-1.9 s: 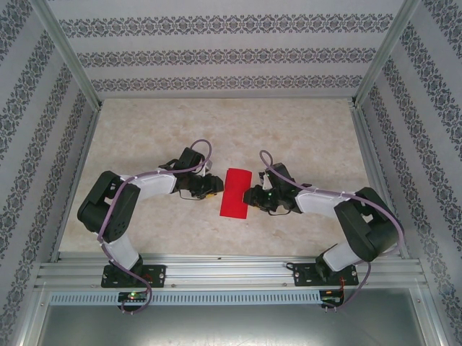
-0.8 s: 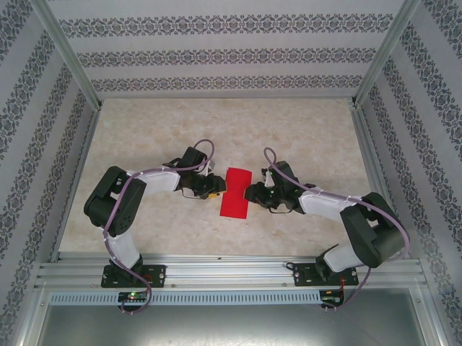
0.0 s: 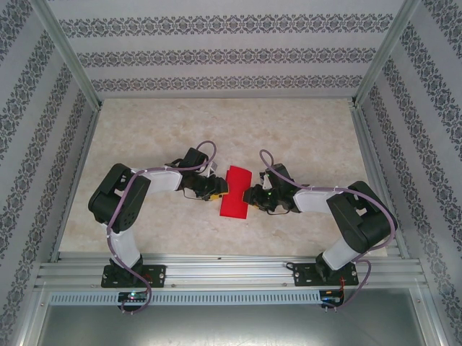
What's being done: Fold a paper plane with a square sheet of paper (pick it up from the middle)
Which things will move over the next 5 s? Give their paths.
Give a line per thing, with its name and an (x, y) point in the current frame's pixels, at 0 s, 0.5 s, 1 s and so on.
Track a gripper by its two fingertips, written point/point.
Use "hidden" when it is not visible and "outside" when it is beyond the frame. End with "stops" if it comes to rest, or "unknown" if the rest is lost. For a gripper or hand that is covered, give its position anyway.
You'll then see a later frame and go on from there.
robot's left gripper: (222, 196)/(228, 193) (227, 194)/(231, 192) (229, 194)/(231, 193) (230, 194)/(231, 194) (222, 195)/(222, 195) (228, 191)/(228, 191) (232, 191)/(232, 191) (232, 193)/(232, 193) (232, 193)/(232, 193) (225, 189)/(232, 185) (225, 201)/(229, 200)
robot's right gripper: (243, 200)/(249, 203) (243, 200)/(248, 203) (242, 200)/(248, 203) (247, 186)/(257, 190) (245, 191)/(257, 192) (233, 206)/(245, 201) (220, 216)/(234, 207) (221, 215)/(233, 205) (227, 209)/(231, 206) (233, 205)/(233, 205) (239, 204)/(239, 204)

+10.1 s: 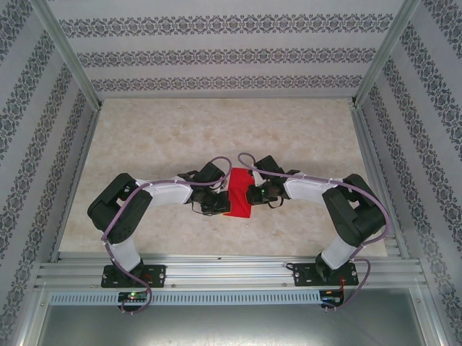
robot's left gripper: (228, 212)/(229, 212) (226, 211)/(229, 210) (233, 191)/(234, 191) (240, 193)/(240, 193) (239, 184)/(241, 183) (240, 194)/(242, 193) (238, 198)/(239, 197) stops
robot's right gripper: (249, 200)/(251, 199) (249, 199)/(250, 199) (248, 199)/(250, 199) (248, 199)/(250, 199) (248, 199)/(250, 198) (248, 199)/(250, 199) (248, 199)/(250, 198) (247, 191)/(254, 191) (241, 205)/(242, 205) (239, 206)/(239, 207) (241, 210)/(242, 210)

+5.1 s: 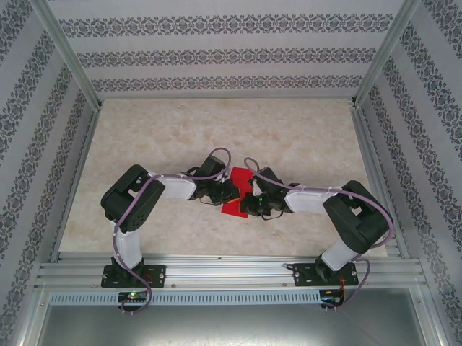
robot's left gripper: (238, 199)/(239, 198) (238, 199)/(239, 198) (238, 199)/(239, 198) (239, 199)/(239, 199) (239, 199)/(239, 199) (239, 199)/(239, 199) (239, 199)/(239, 199) (238, 198)/(239, 198) (235, 196)/(236, 195) (225, 185)/(227, 184) (236, 188)/(238, 187)
robot's right gripper: (241, 210)/(242, 211) (240, 207)/(241, 207) (242, 213)/(244, 214) (244, 215)/(246, 215) (250, 220)/(251, 221) (241, 208)/(242, 208) stops

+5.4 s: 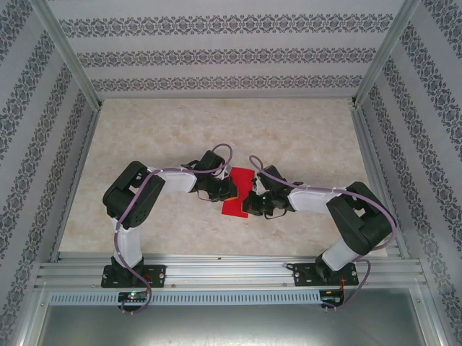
robot's right gripper: (243, 210)/(243, 210) (237, 207)/(237, 207) (240, 211)/(241, 211) (249, 217)/(250, 218) (243, 202)/(244, 203) (245, 213)/(247, 214) (250, 206)/(256, 210) (246, 201)/(252, 205) (245, 199)/(250, 203) (243, 198)/(249, 202) (243, 197)/(247, 200)

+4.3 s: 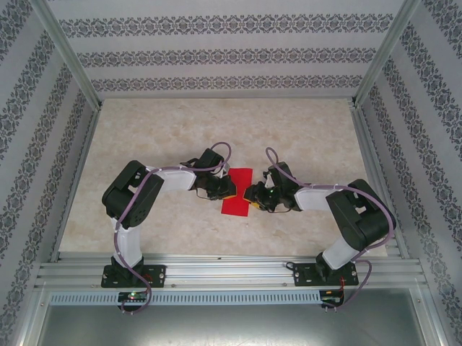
red folded paper: (237, 192) (236, 192) (235, 192) (235, 191) (250, 176) (257, 174) (250, 182) (242, 187) (235, 191) (232, 193) (232, 194)
robot's left gripper: (234, 196)/(236, 195) (233, 195)/(235, 195) (232, 195)/(234, 195) (231, 195)/(234, 195) (216, 173)/(222, 171) (172, 179)/(179, 176) (153, 185)/(161, 181) (172, 186)/(181, 182) (217, 176)/(224, 173) (227, 179)/(232, 177) (226, 182)/(231, 180)
robot's right gripper: (244, 198)/(249, 202) (243, 198)/(248, 201) (243, 196)/(246, 199) (240, 199)/(242, 200) (249, 183)/(250, 183) (270, 181)/(271, 181) (231, 195)/(237, 193) (228, 192)/(232, 193) (227, 202)/(228, 203) (221, 201)/(224, 203) (240, 186)/(246, 190)

